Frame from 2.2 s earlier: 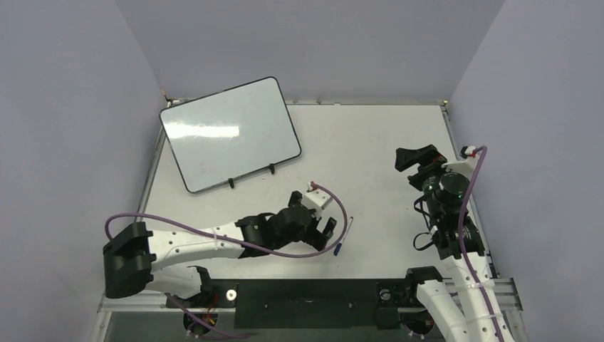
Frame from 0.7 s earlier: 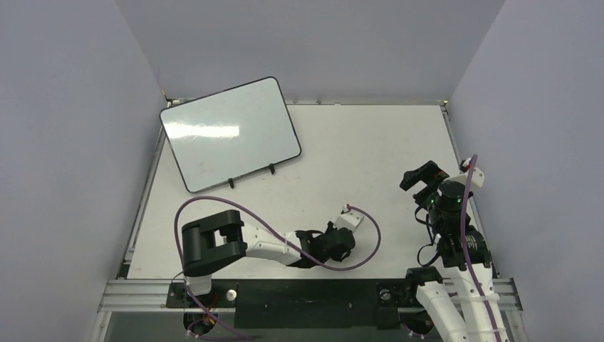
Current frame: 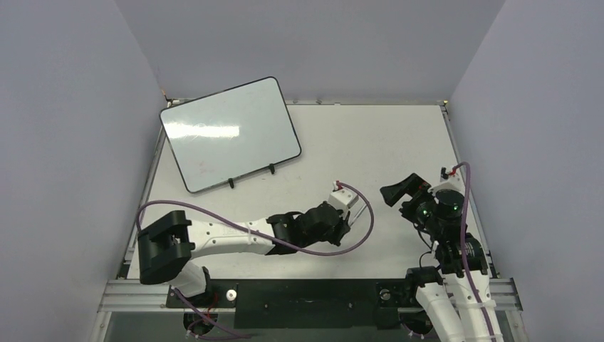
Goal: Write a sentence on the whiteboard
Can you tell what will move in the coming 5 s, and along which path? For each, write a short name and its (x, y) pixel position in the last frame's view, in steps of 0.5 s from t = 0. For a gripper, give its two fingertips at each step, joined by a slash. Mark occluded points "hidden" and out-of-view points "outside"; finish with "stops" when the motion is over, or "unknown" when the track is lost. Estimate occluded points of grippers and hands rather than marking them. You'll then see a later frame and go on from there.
white marker pen: (354, 218) (362, 213) (368, 210) stops
robot's left gripper: (349, 229)/(349, 229) (350, 224)/(350, 224) (360, 217)/(361, 218) (340, 207)/(350, 222) (351, 218)/(355, 230) (360, 220)/(362, 224) (358, 224)/(359, 224) (354, 219)/(354, 220) stops
robot's right gripper: (382, 189)/(400, 202) (358, 201)/(368, 207) (356, 204)/(357, 205) (360, 199)/(360, 199) (360, 198)/(360, 198) (358, 200)/(358, 201) (354, 202)/(359, 205) (353, 209)/(356, 210) stops

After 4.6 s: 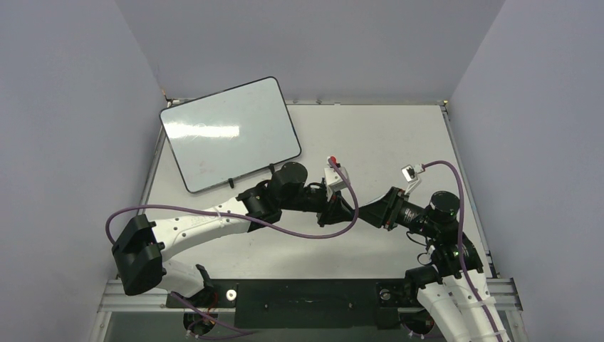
white marker pen: (368, 211) (368, 210) (368, 210) (368, 210) (367, 209) (371, 203) (396, 199) (414, 199) (418, 200) (411, 202) (405, 204)
robot's left gripper: (355, 217)/(355, 217) (355, 218)/(356, 218) (355, 219)/(355, 220) (355, 218)/(355, 219) (354, 217)/(354, 218) (331, 208)/(332, 209) (327, 220)/(328, 220) (335, 219)/(341, 224) (331, 188)/(339, 194) (238, 106)/(253, 104) (173, 163)/(186, 150)
robot's right gripper: (352, 212)/(356, 212) (355, 209)/(358, 209) (355, 209)/(357, 209) (353, 210)/(354, 210) (353, 210)/(353, 210) (362, 201)/(362, 201) (390, 193)/(390, 193) (406, 193)/(407, 193) (407, 193)/(408, 194) (400, 195)/(401, 196) (396, 199)/(397, 199)

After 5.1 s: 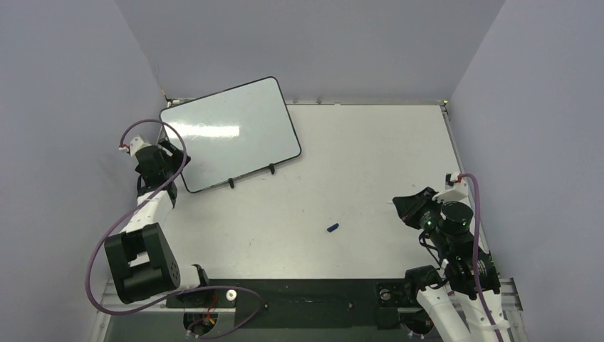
black-framed whiteboard: (231, 134) (231, 134) (236, 132) (242, 131) (250, 129) (250, 129) (250, 129) (250, 129) (253, 132) (264, 142) (288, 162)
robot's left gripper: (171, 168)/(184, 154) (169, 164)/(178, 150) (180, 165)/(189, 151) (202, 163)/(213, 152) (198, 161)/(212, 150) (177, 99)/(194, 91) (210, 82)/(221, 77) (222, 89)/(231, 86) (232, 98)/(236, 96) (250, 105)/(254, 104) (275, 125)/(280, 125)

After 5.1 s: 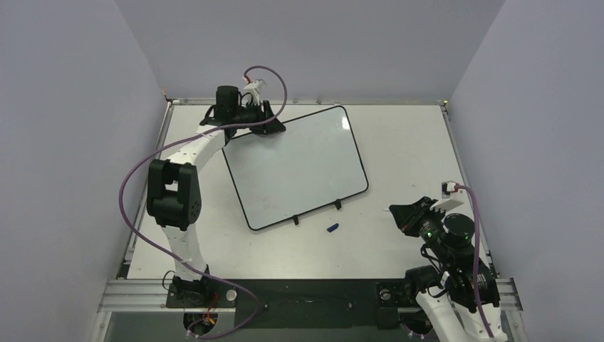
white marker pen: (401, 212) (401, 213) (399, 213) (382, 199) (322, 202) (288, 196) (274, 186) (265, 185) (259, 184) stops
robot's left gripper: (280, 127)/(285, 128) (290, 134)/(296, 136) (285, 142)/(289, 144) stops
robot's right gripper: (391, 207)/(392, 207) (392, 208)/(392, 209) (389, 210)/(390, 210) (372, 194)/(372, 194) (309, 198)/(310, 198) (275, 191)/(276, 190) (262, 179)/(263, 178) (253, 181)/(254, 180) (247, 177)/(248, 176) stops

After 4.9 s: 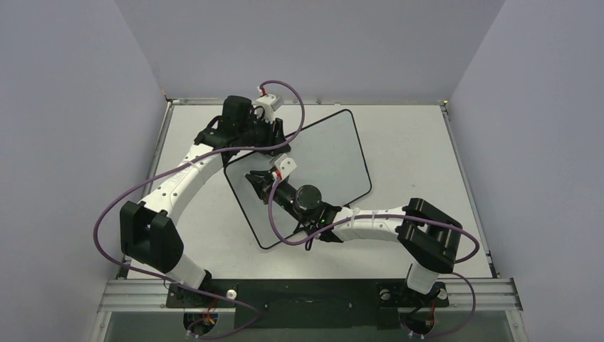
white marker pen: (257, 180) (257, 185) (257, 188) (258, 192) (254, 188) (251, 190) (251, 190) (254, 189) (259, 192) (256, 200) (256, 200)
robot's right gripper: (246, 175)/(247, 174) (249, 193)/(250, 193) (250, 199)/(251, 198) (249, 184)/(250, 183) (246, 180)/(247, 179) (243, 181)/(244, 180) (243, 180)/(244, 180) (245, 180)/(246, 179) (252, 183)/(253, 182) (248, 193)/(249, 192) (248, 193)/(249, 192)

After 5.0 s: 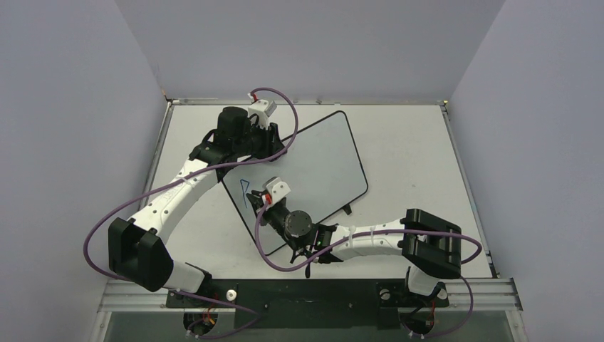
white marker pen: (256, 200) (264, 208) (266, 203) (268, 191) (265, 188) (267, 193) (271, 204) (270, 193) (265, 182) stops
robot's right gripper: (248, 193)/(249, 193) (255, 200)/(256, 200) (257, 195)/(258, 195) (260, 183)/(261, 183) (257, 179)/(258, 179) (259, 185)/(260, 184) (262, 198)/(263, 198) (262, 187)/(263, 187) (257, 174)/(258, 173) stops

